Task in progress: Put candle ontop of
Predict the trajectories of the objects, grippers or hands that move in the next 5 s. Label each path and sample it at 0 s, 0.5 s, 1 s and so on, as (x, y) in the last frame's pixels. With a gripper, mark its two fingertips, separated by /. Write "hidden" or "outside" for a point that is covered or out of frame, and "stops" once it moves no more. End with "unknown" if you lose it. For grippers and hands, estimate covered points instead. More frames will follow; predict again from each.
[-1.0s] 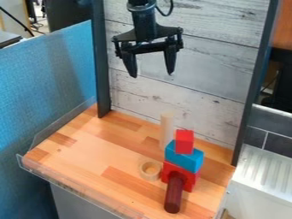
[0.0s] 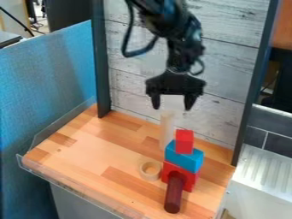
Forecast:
light wooden cylinder: (167, 131) (167, 130) (167, 129) (167, 129) (172, 115) (179, 99) (186, 82) (183, 89) (184, 100) (187, 104) (188, 106)
black robot gripper: (156, 109)/(188, 110) (155, 111)/(185, 112) (154, 113)/(182, 114) (153, 114)/(179, 116) (158, 101)/(182, 102) (165, 84)/(187, 83) (171, 66)/(193, 64) (170, 71)/(193, 72) (172, 81)/(196, 84) (176, 85)/(200, 89) (176, 87)/(201, 92)

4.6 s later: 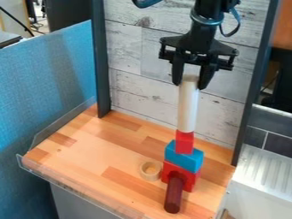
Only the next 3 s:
light wooden cylinder: (188, 104) (188, 107) (188, 109) stops
black robot gripper: (177, 85)/(201, 89) (176, 88)/(200, 92) (176, 91)/(200, 95) (176, 94)/(200, 99) (175, 95)/(204, 101) (173, 96)/(210, 103) (162, 67)/(202, 68)

